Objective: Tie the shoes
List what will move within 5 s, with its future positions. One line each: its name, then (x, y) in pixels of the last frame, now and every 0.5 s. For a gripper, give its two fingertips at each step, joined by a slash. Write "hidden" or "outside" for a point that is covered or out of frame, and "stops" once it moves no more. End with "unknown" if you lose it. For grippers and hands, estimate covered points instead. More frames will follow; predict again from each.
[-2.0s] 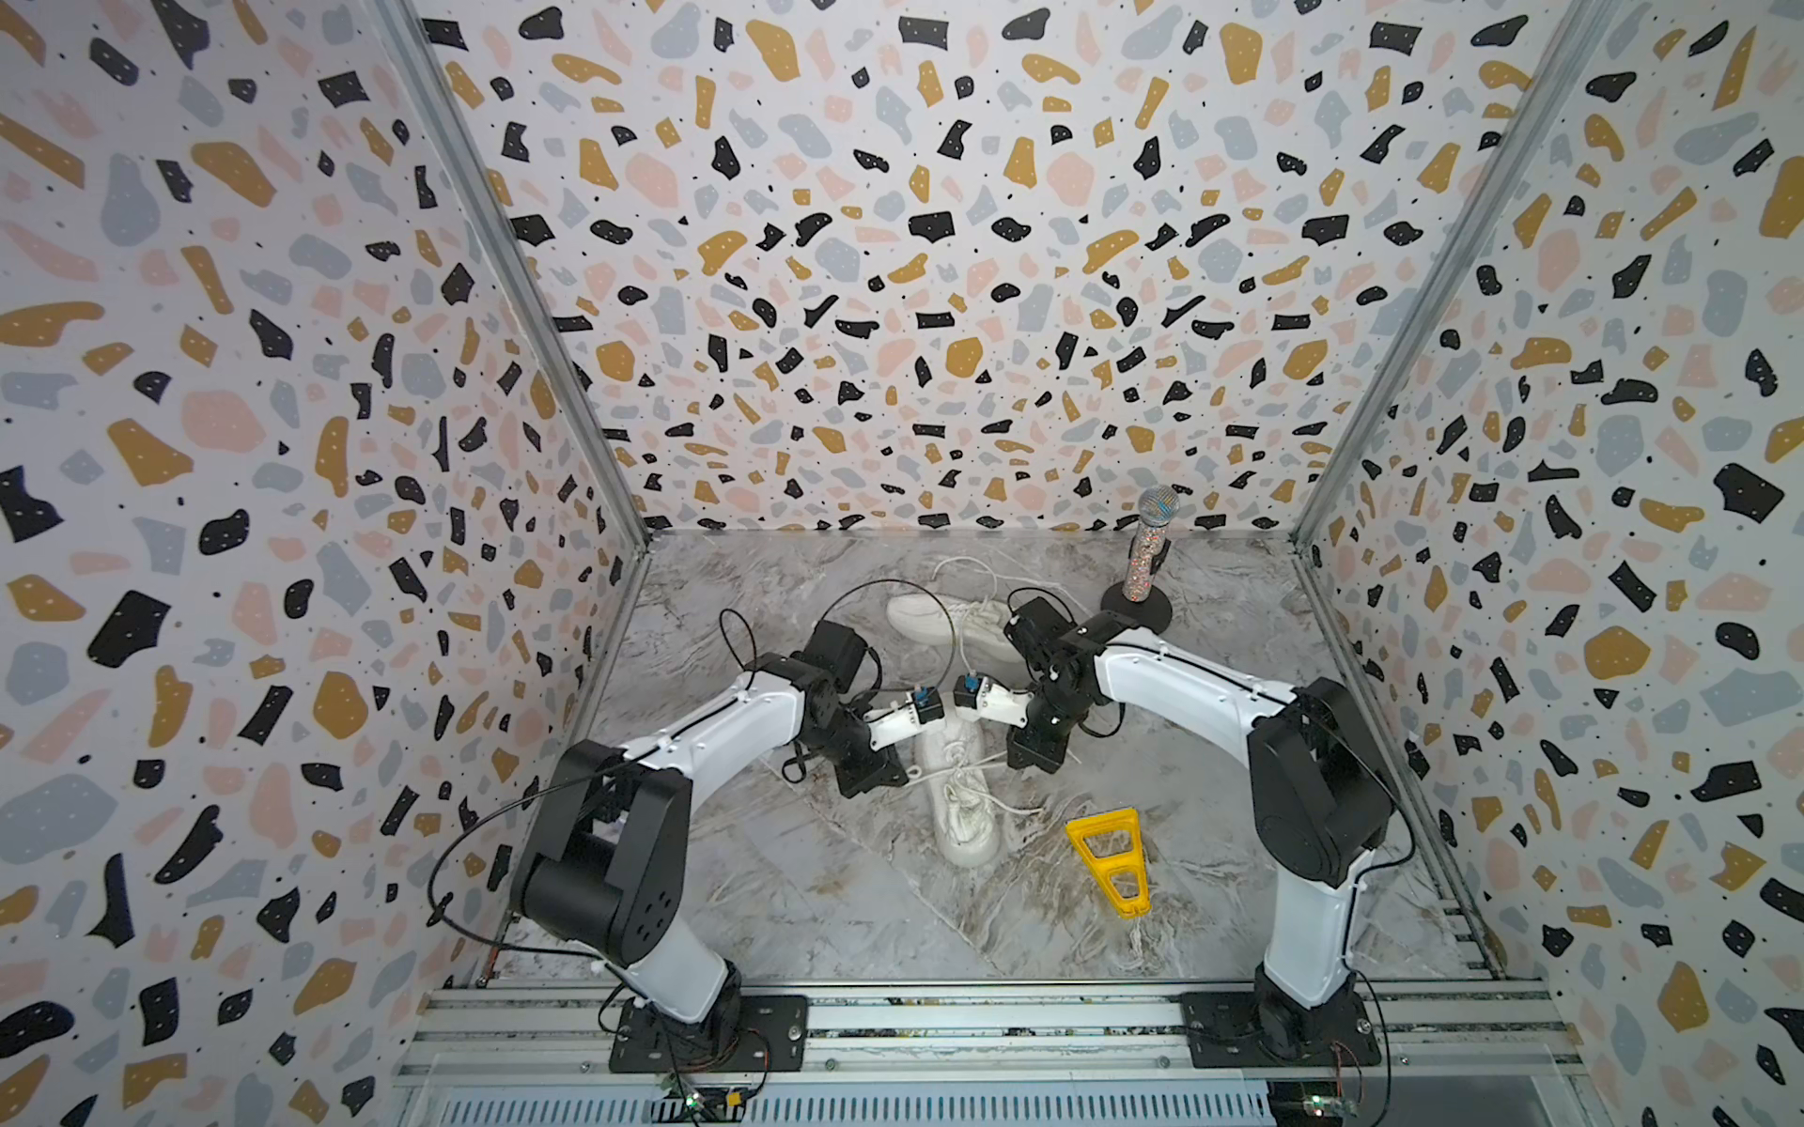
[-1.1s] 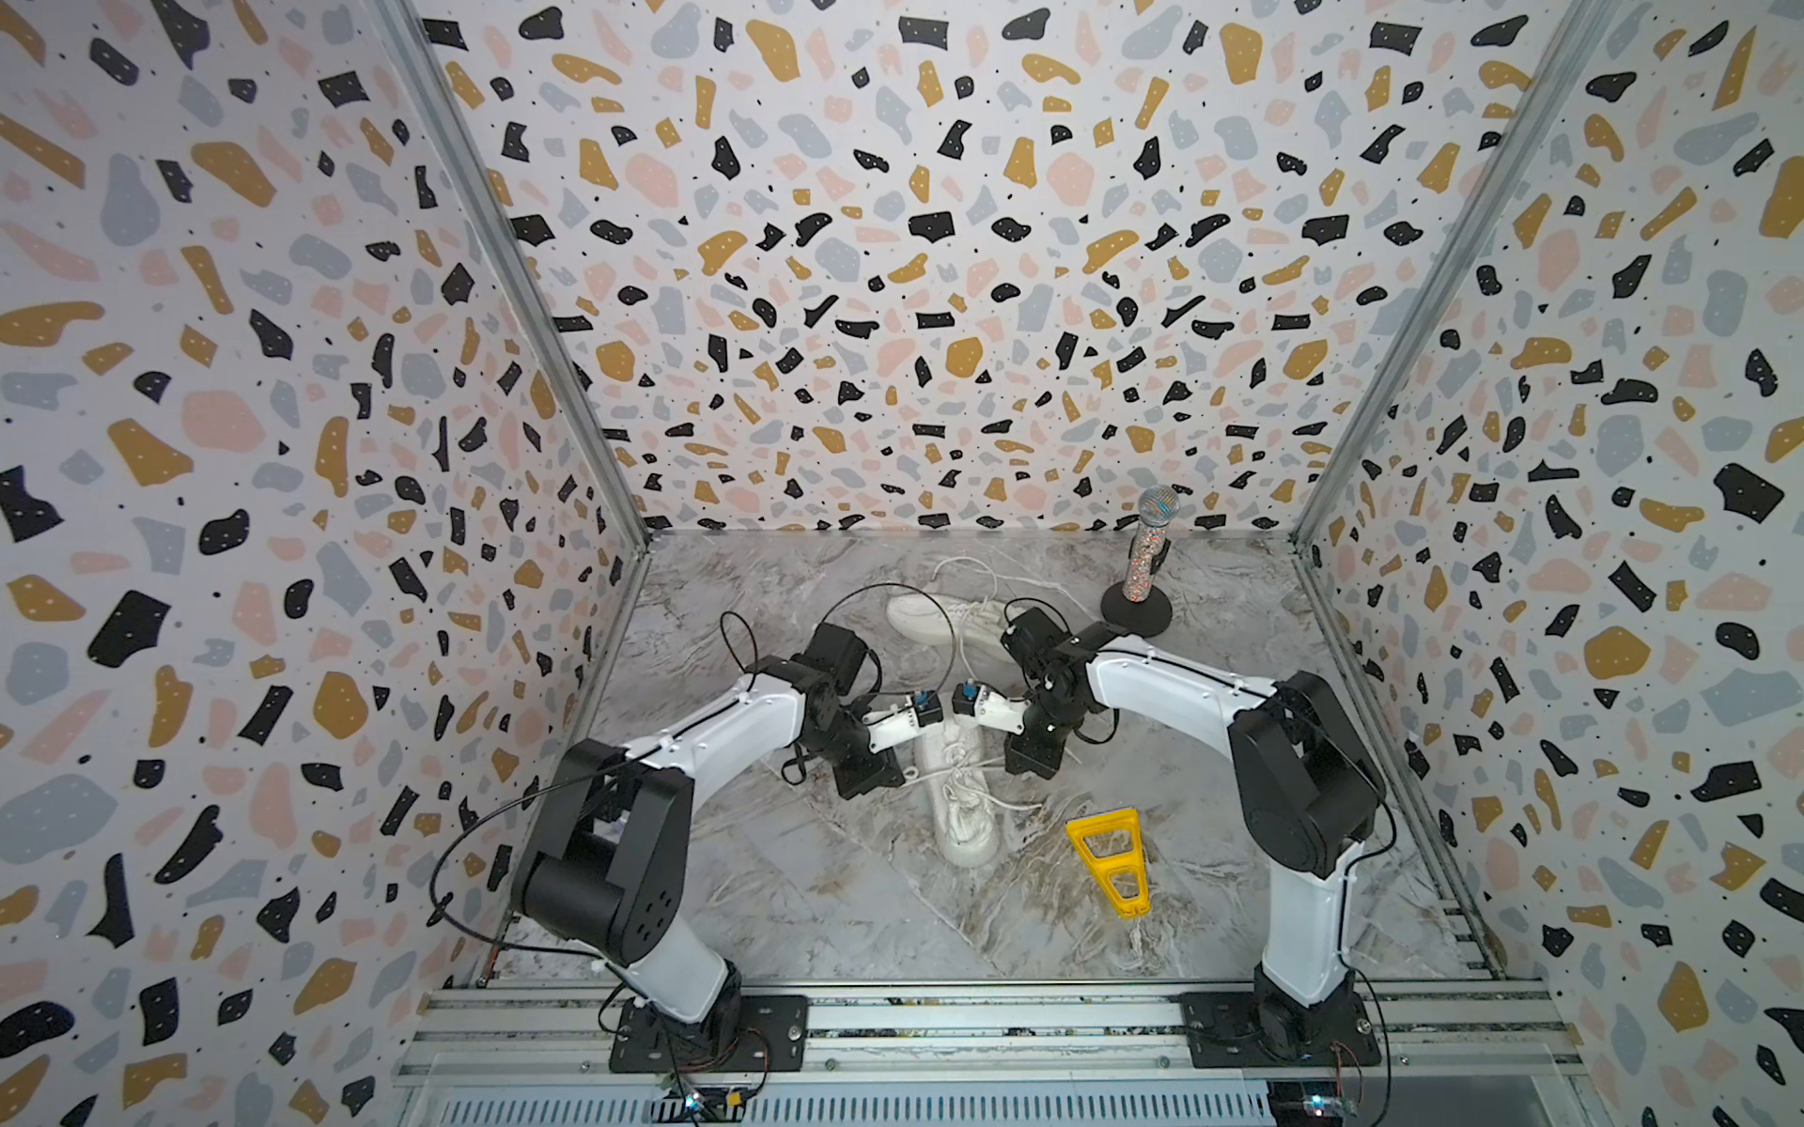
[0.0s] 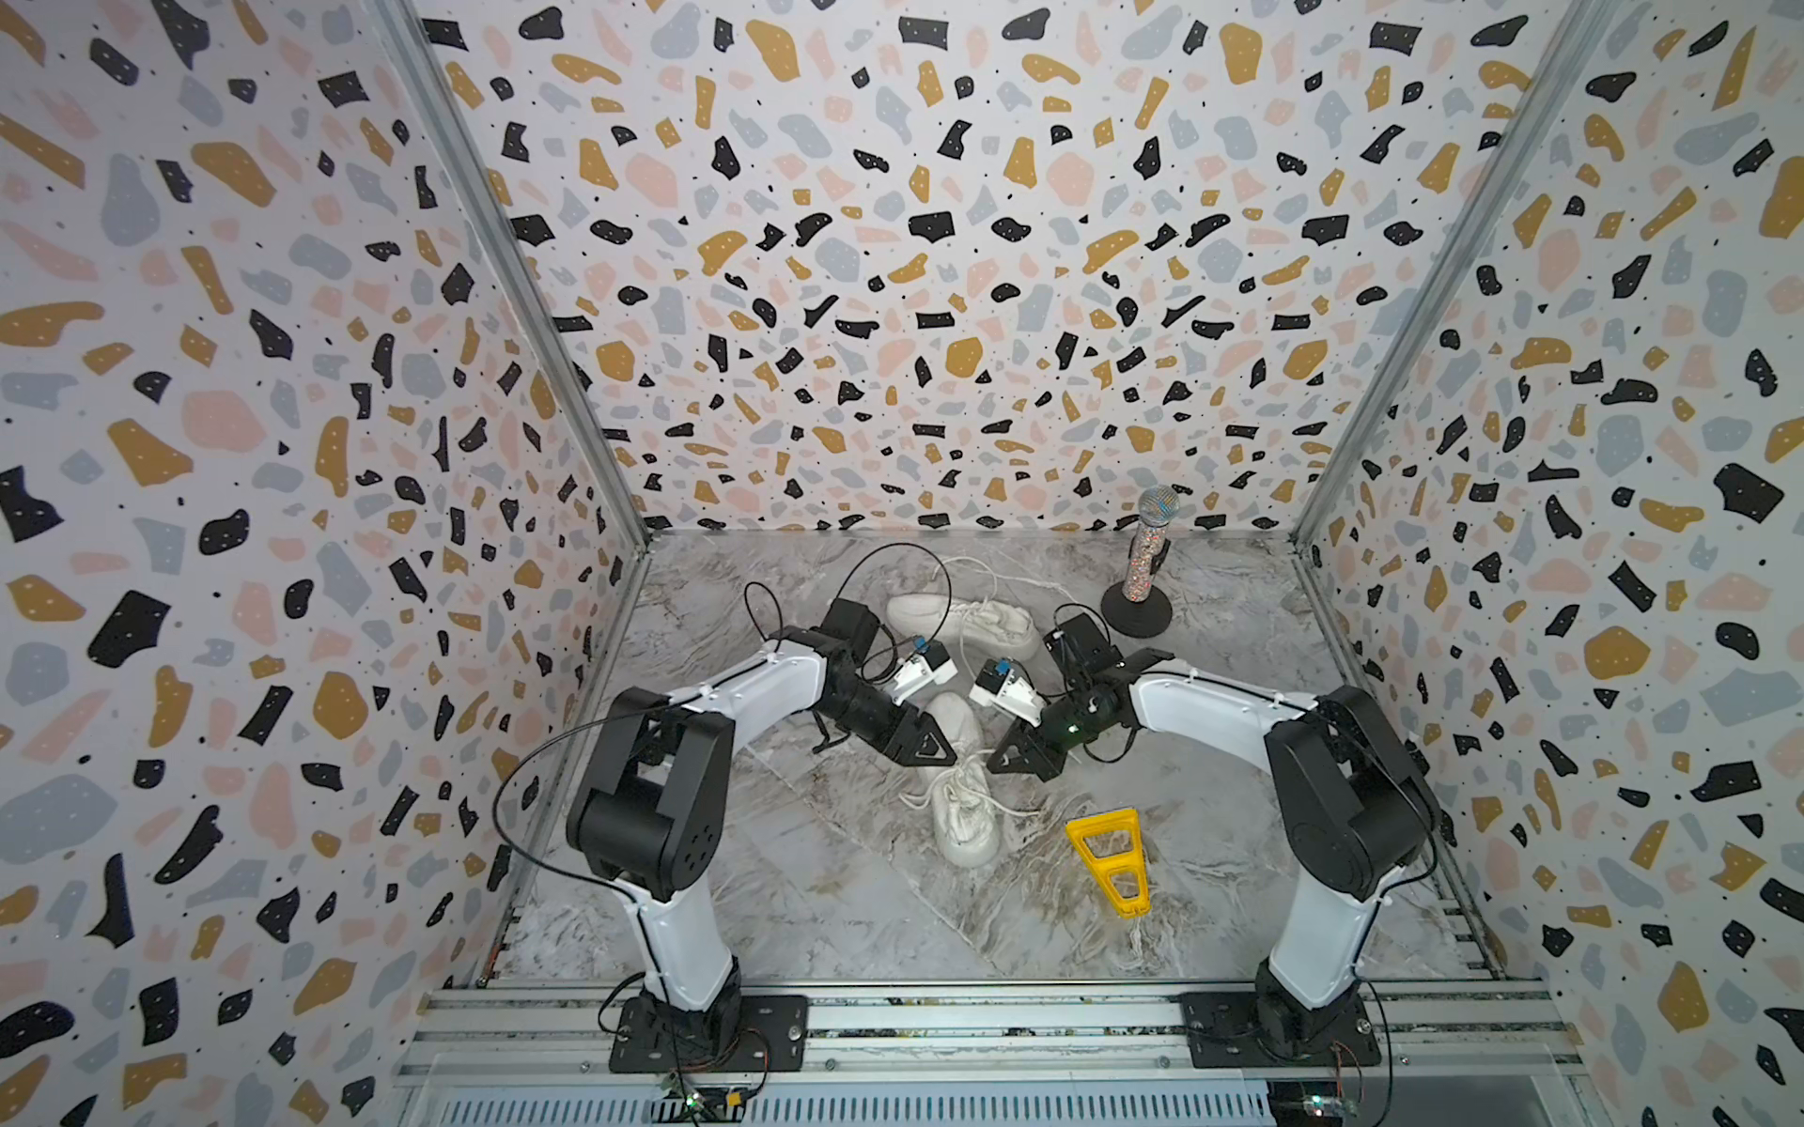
right gripper: (987, 766)/(987, 766) (992, 764)/(992, 764) (998, 783)/(1004, 789) (990, 761)/(996, 768) (983, 738)/(988, 748) (976, 729)/(982, 740) (971, 741)/(976, 753) (972, 746)/(975, 753) (976, 743)/(977, 746) stops

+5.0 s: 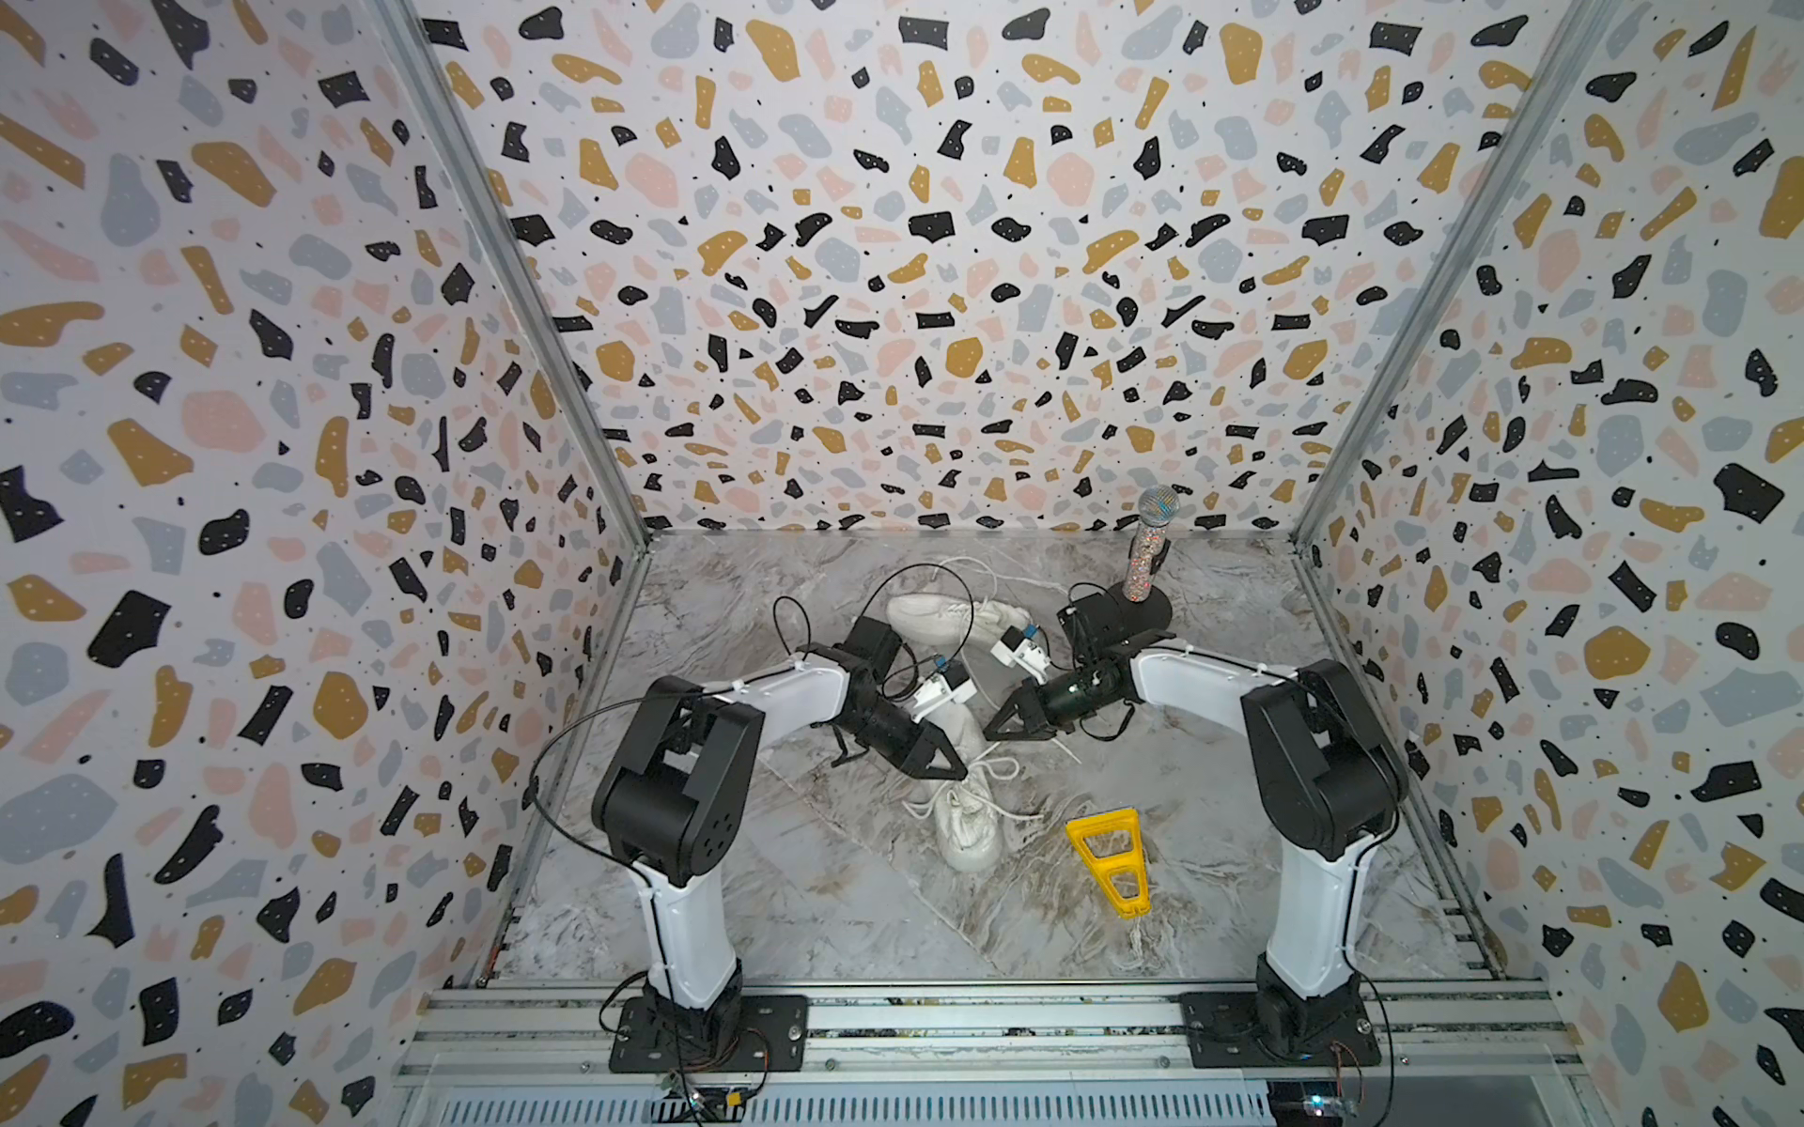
white sneaker: (958, 780) (958, 780) (958, 780) (958, 780) (958, 780) (957, 779) (913, 737) (885, 710) stops
white sneaker: (961, 623) (961, 623) (961, 623) (961, 623) (961, 623) (961, 623) (961, 623) (967, 627) (976, 633) (986, 640) (1019, 686)
left gripper: (964, 775)/(964, 775) (964, 775)/(964, 775) (964, 775)/(964, 775) (956, 769)/(961, 765) (925, 748)/(936, 734) (859, 700)/(865, 683) (807, 668)/(811, 651) (794, 663)/(799, 646) (797, 665)/(802, 648) (799, 667)/(805, 650) (820, 677)/(827, 661)
right gripper: (987, 735)/(987, 735) (993, 731)/(995, 733) (999, 726)/(1003, 731) (1015, 714)/(1022, 724) (1030, 745)/(1042, 756) (989, 826)/(1007, 835) (926, 801)/(946, 808) (925, 744)/(944, 751) (968, 703)/(987, 712) (1011, 662)/(1029, 672) (1053, 695)/(1071, 703)

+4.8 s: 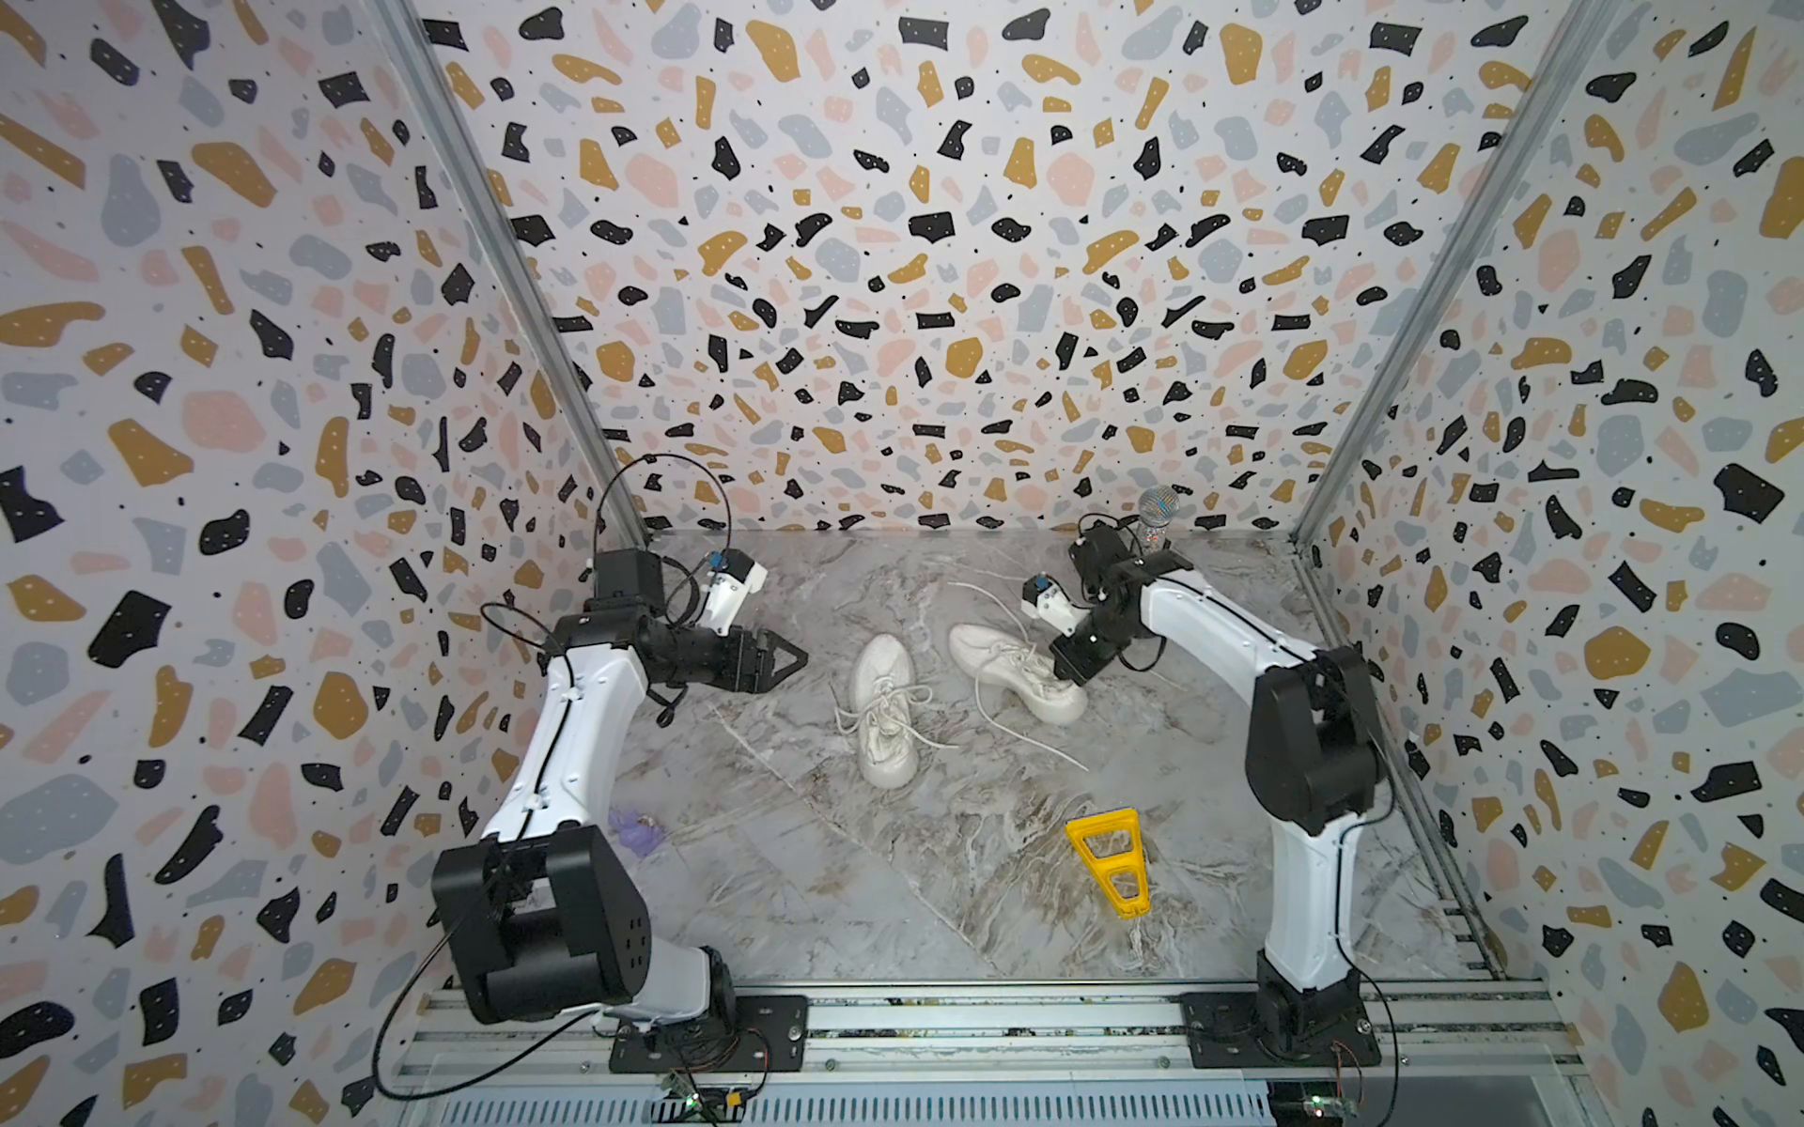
white sneaker: (1018, 673) (1023, 713) (1011, 718) (1009, 718) (1009, 718) (1009, 718) (1009, 718) (1009, 718) (1008, 718) (996, 716) (988, 726)
left gripper: (803, 668)/(809, 651) (854, 696)/(862, 682) (924, 753)/(935, 741) (936, 753)/(949, 740) (919, 747)/(930, 733) (938, 753)/(950, 741) (961, 761)/(975, 749) (961, 759)/(974, 748) (961, 757)/(972, 746) (961, 744)/(968, 738) (959, 727)/(963, 723)
right gripper: (1054, 673)/(1071, 682) (1051, 738)/(1071, 747) (1027, 736)/(1041, 747) (1031, 691)/(1045, 703) (1029, 663)/(1038, 669) (1064, 644)/(1068, 647) (1102, 629)/(1102, 629) stops

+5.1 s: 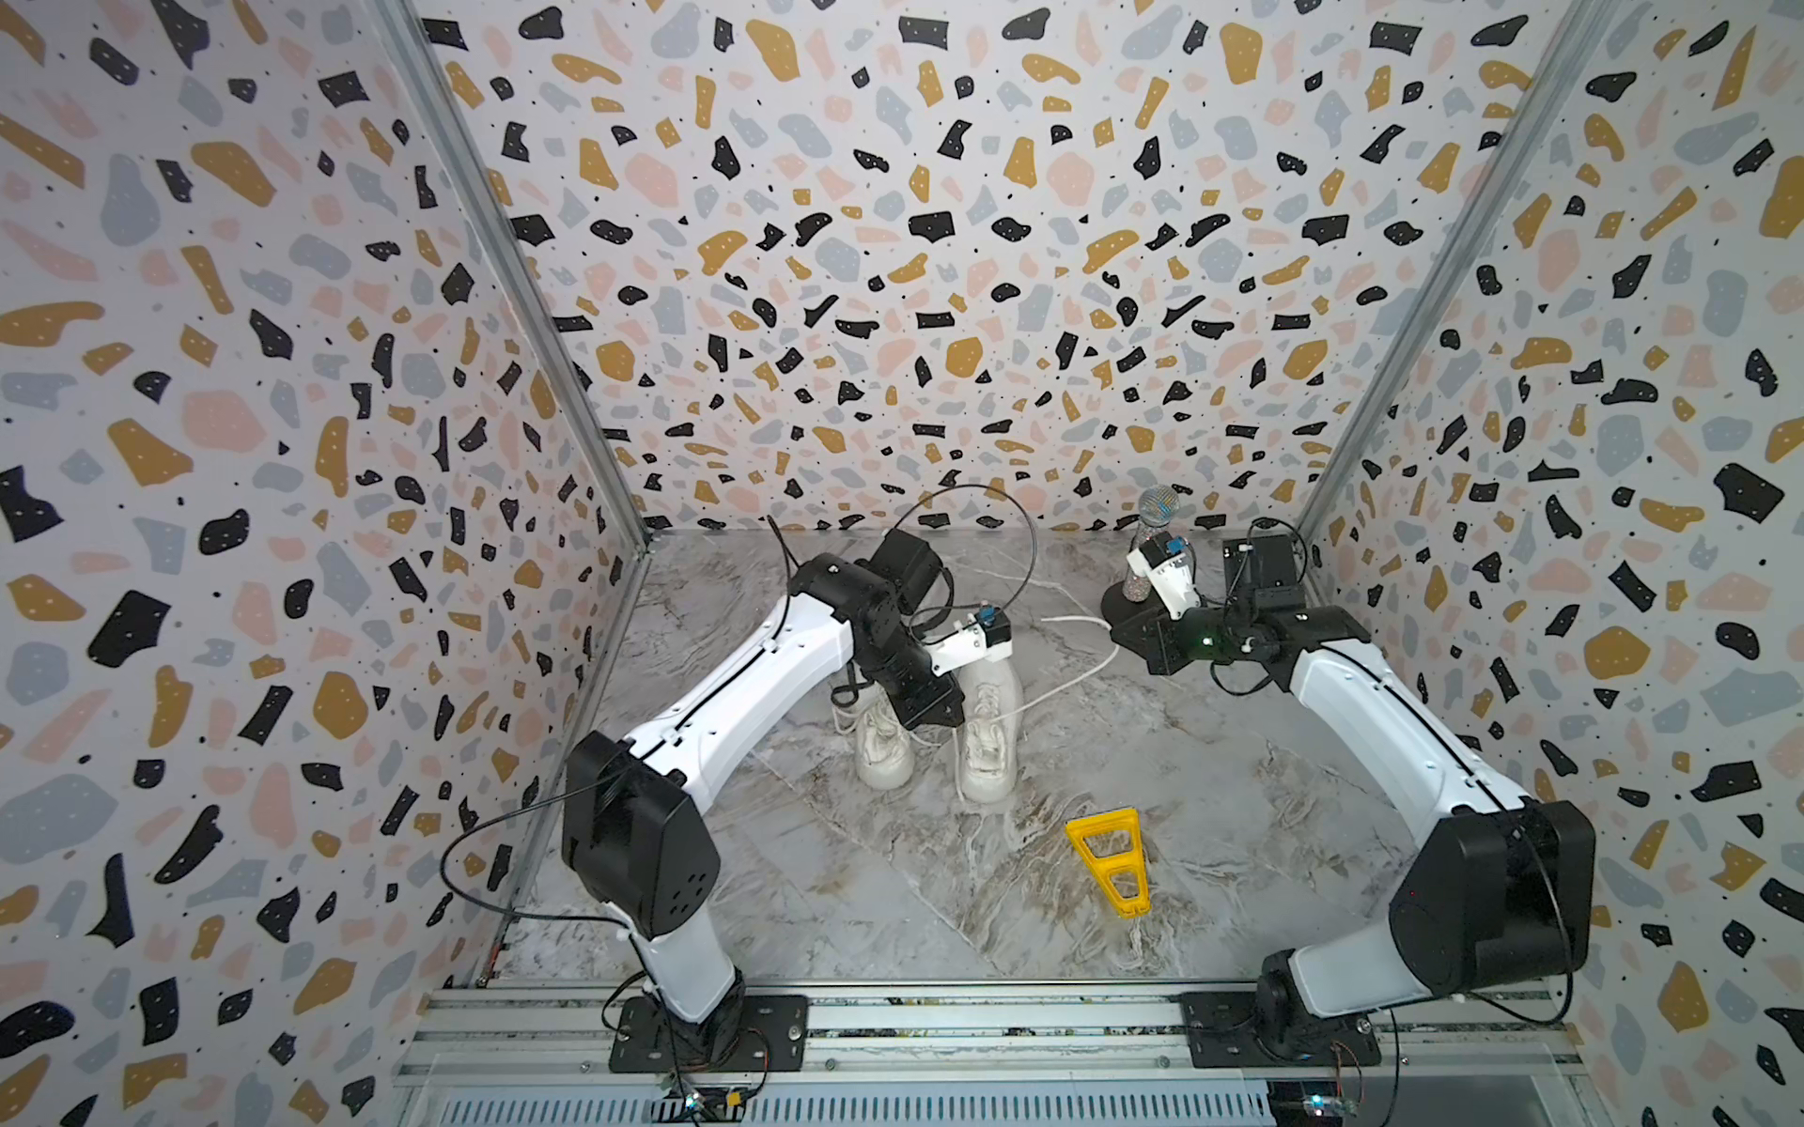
white sneaker: (987, 730) (978, 783) (978, 783) (978, 783) (981, 779) (989, 764) stops
left gripper: (958, 721)/(961, 718) (975, 730)/(981, 724) (906, 777)/(916, 769) (910, 802)/(924, 793) (948, 767)/(962, 759) (950, 747)/(964, 737) (928, 772)/(942, 762) (924, 826)/(935, 820) (926, 816)/(930, 814) (892, 766)/(892, 766) (838, 677)/(838, 677)
right gripper: (1111, 634)/(1111, 634) (1105, 631)/(1105, 631) (1101, 625)/(1101, 625) (1098, 625)/(1098, 625) (1107, 636)/(1107, 636) (1108, 635)/(1108, 635) (1099, 629)/(1099, 629) (1094, 631)/(1094, 631) (1095, 626)/(1095, 626) (1092, 609)/(1092, 609) (1068, 602)/(1068, 602)

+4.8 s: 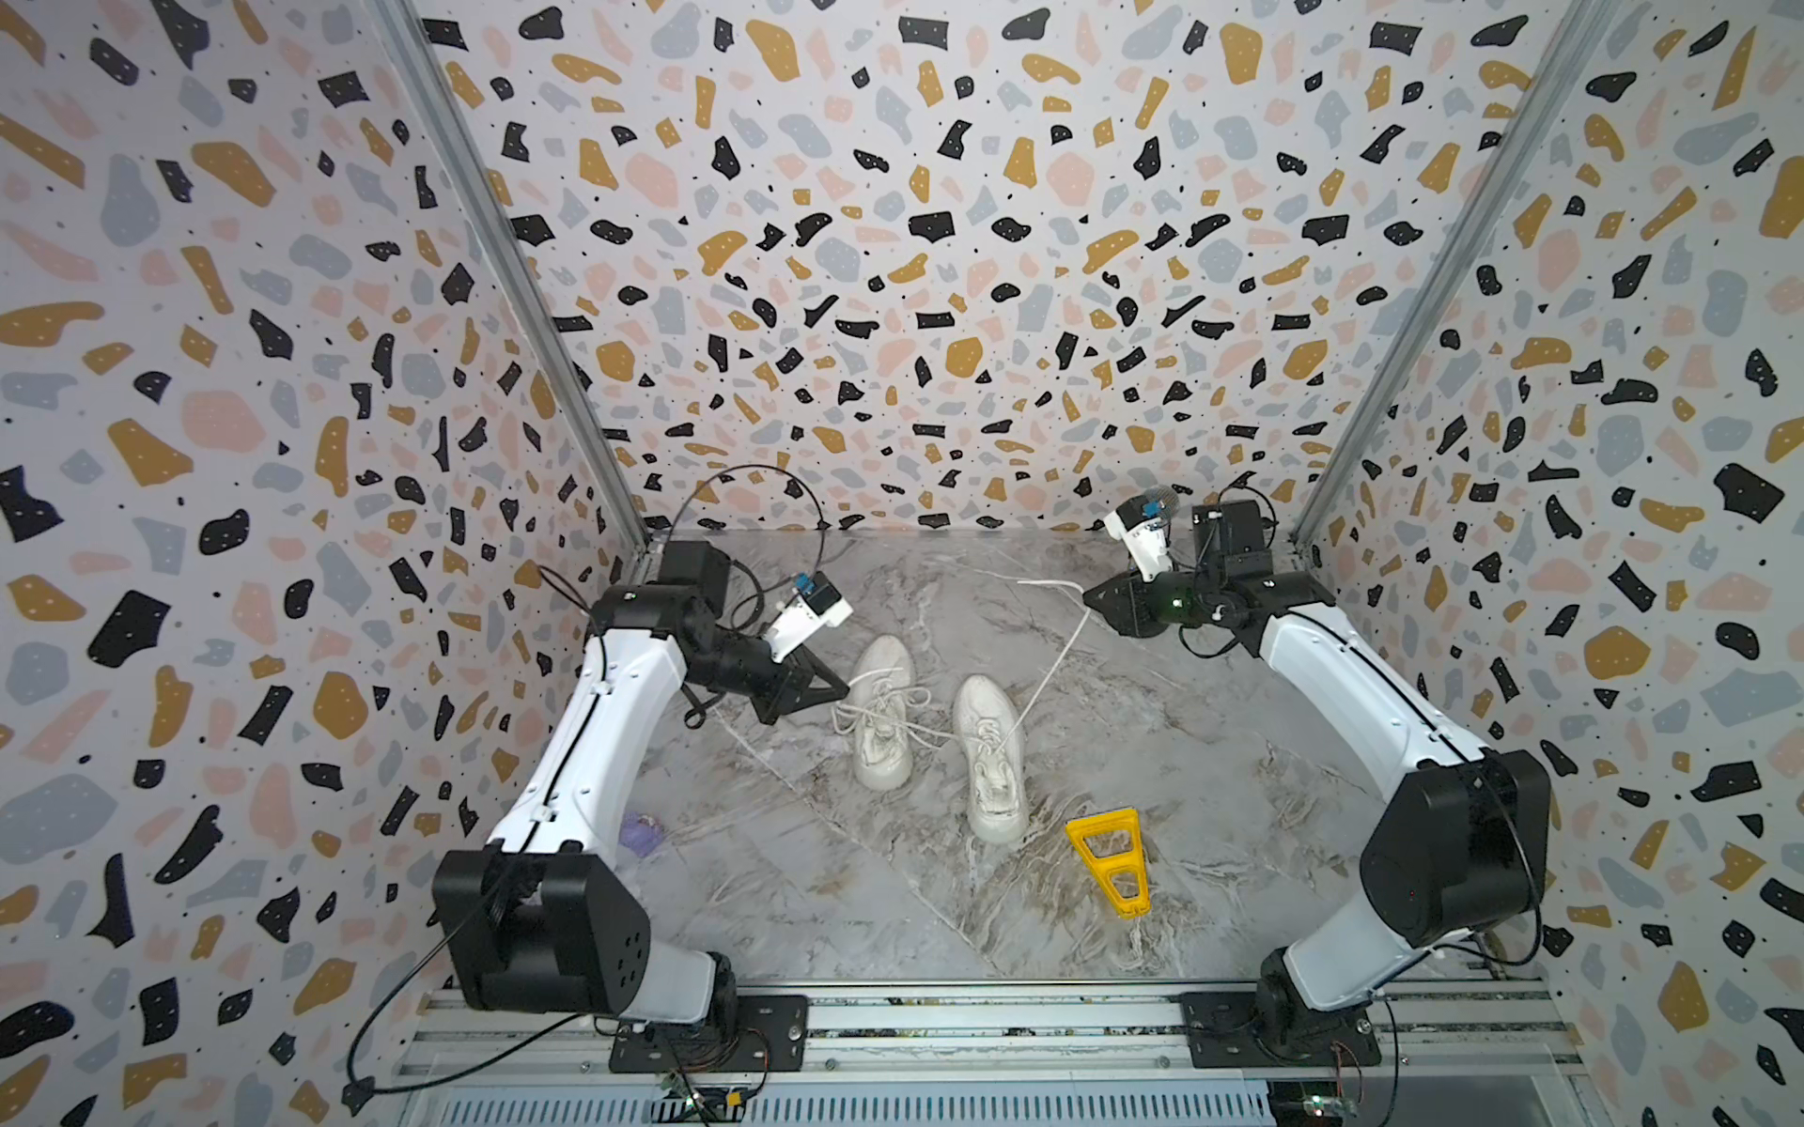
left gripper: (848, 690)/(848, 690) (824, 663)/(824, 663) (842, 667)/(842, 667) (908, 620)/(908, 620) (975, 600)/(975, 600) (1022, 627)/(1024, 626) (1016, 672)/(1022, 667) (997, 717)/(1007, 712) (989, 704)/(1001, 702) (989, 699)/(1001, 696) (987, 682)/(998, 679)
right gripper: (1082, 597)/(1082, 597) (1034, 620)/(1035, 621) (987, 663)/(992, 669) (1043, 652)/(1049, 661) (1089, 675)/(1094, 687) (1106, 710)/(1112, 722) stops

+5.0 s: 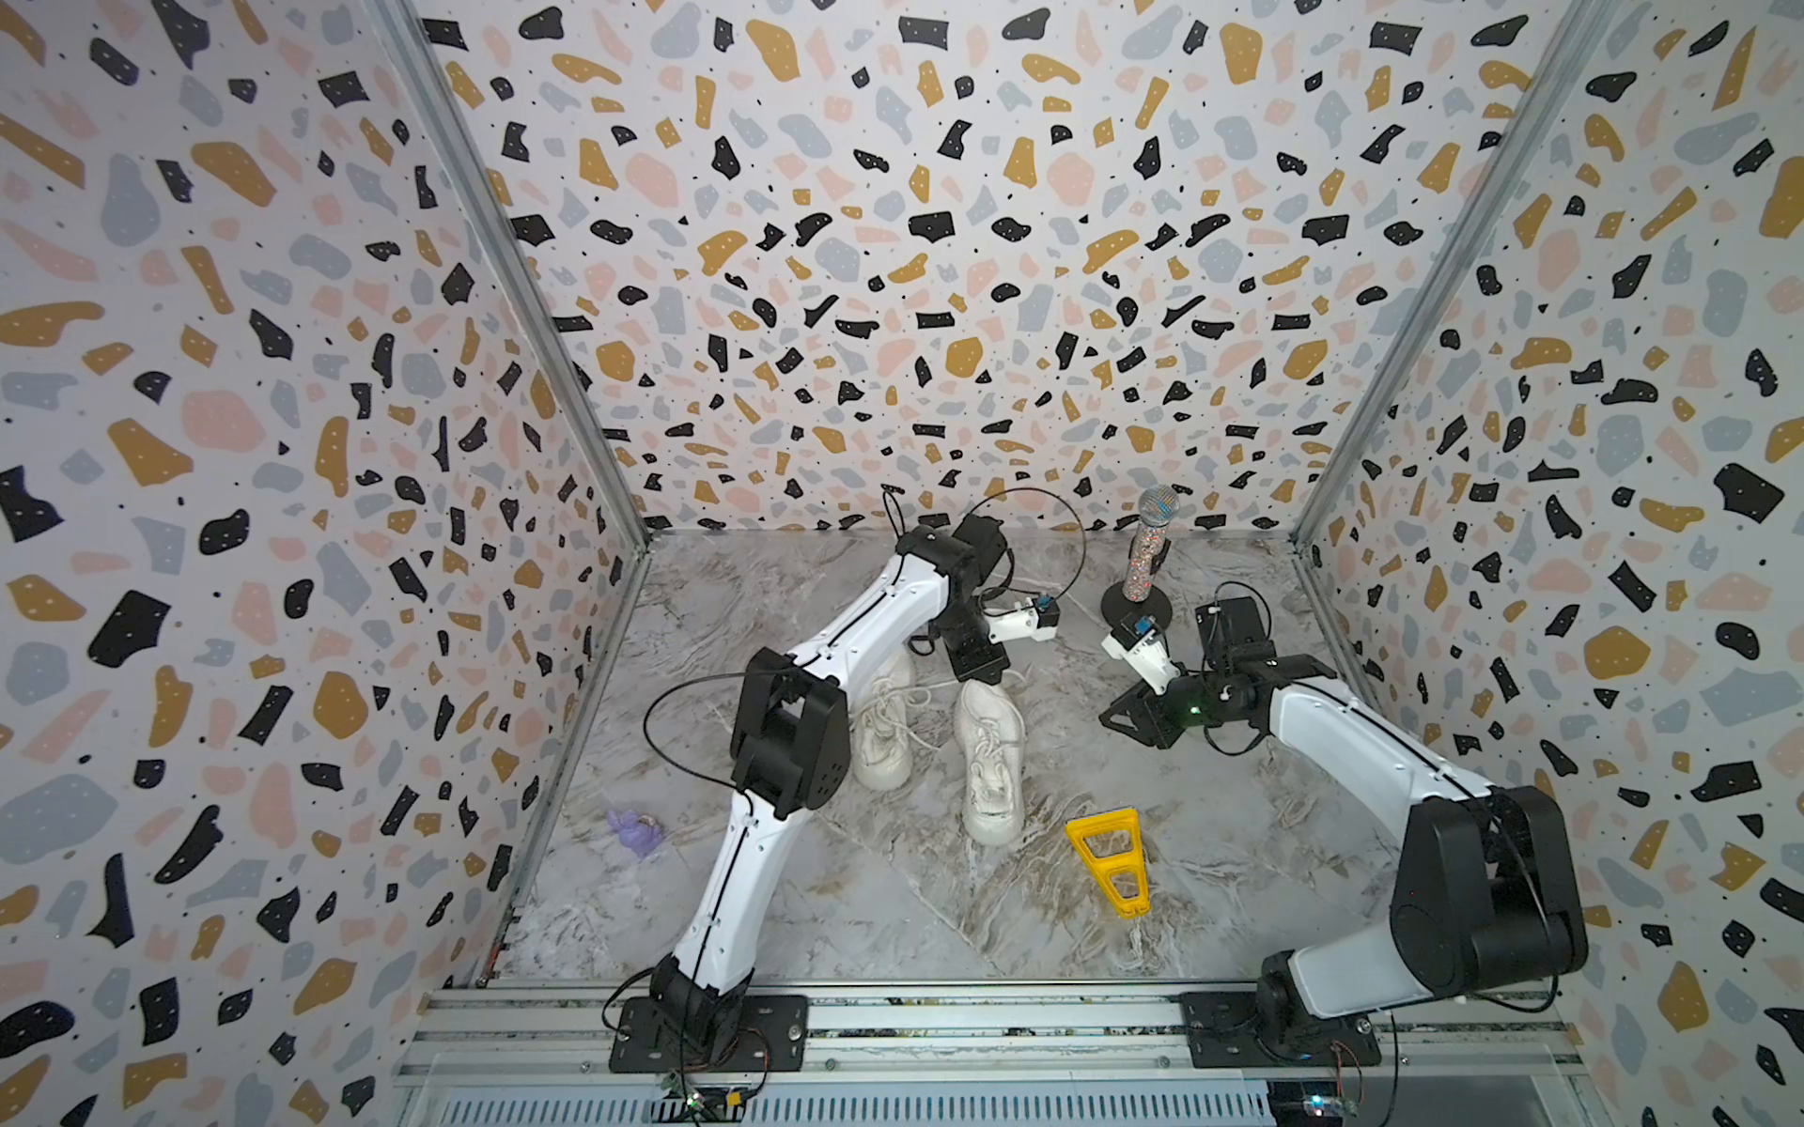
right gripper: (1099, 716)/(1105, 727) (1097, 720)/(1103, 731) (1096, 722)/(1102, 733) (1096, 724)/(1102, 735) (1096, 724)/(1102, 735) (1096, 724)/(1102, 735) (1039, 723)/(1043, 735) (989, 724)/(994, 738) (995, 707)/(998, 718) (986, 700)/(991, 711) (981, 696)/(987, 707)

